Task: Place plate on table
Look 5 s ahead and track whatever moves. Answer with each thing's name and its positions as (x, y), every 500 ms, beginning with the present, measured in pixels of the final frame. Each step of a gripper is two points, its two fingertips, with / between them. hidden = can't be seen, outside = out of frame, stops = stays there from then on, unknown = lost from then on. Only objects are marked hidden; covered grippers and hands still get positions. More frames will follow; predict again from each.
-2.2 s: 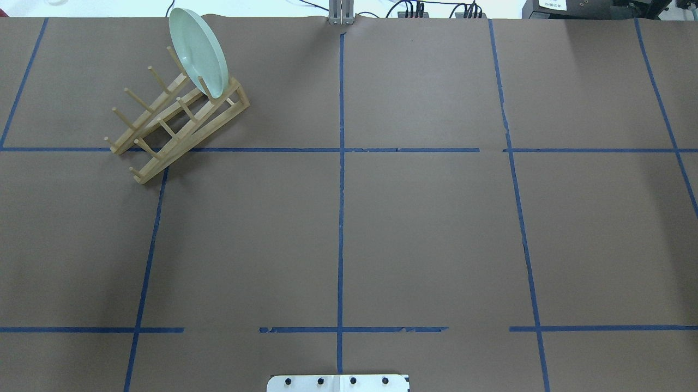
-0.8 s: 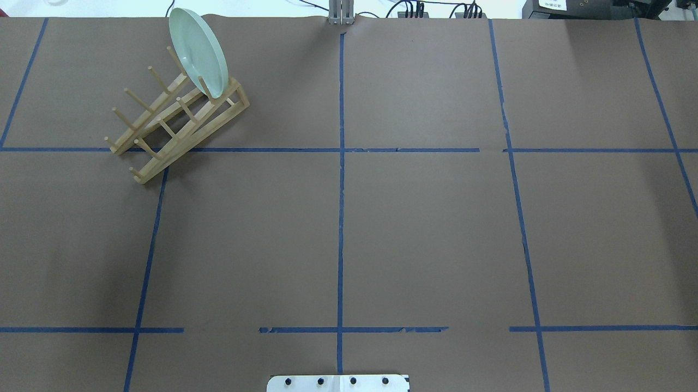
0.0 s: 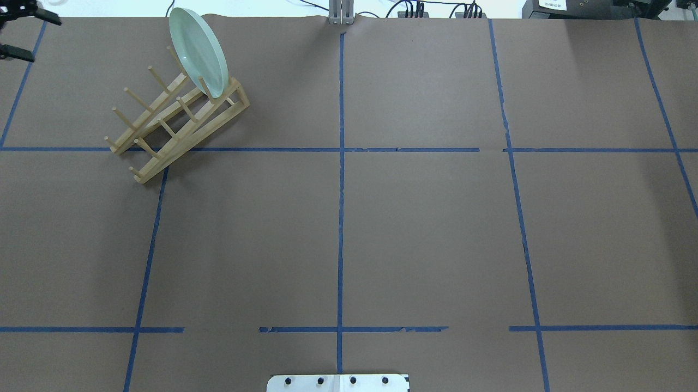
pale green plate: (199, 52) (199, 52) (199, 52) (199, 52) (199, 52) (200, 43) (203, 29) (208, 12) (222, 56) (257, 185) (255, 225)
robot's left gripper: (46, 54)/(71, 20) (129, 41)/outside (162, 37)/outside (177, 32)/outside (185, 26)/outside (192, 15)/(195, 4) outside outside (261, 55)/(262, 54) (282, 166)/(283, 165) (285, 217)/(286, 216)

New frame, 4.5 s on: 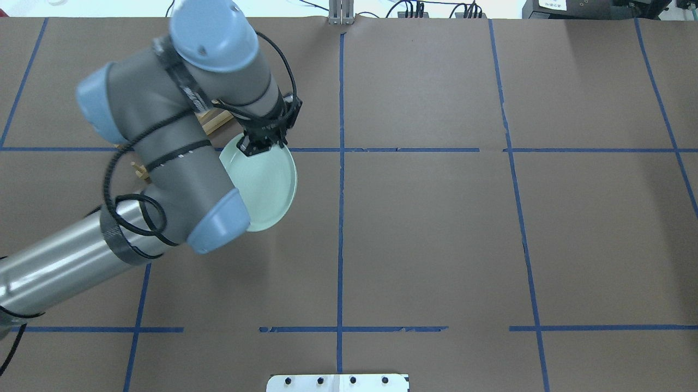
pale green plate: (257, 183) (255, 222) (254, 247) stops
robot's left gripper: (281, 159)/(282, 158) (285, 216)/(286, 215) (275, 219)/(293, 210) (201, 122)/(244, 110) (24, 57)/(78, 58) outside outside outside outside outside outside

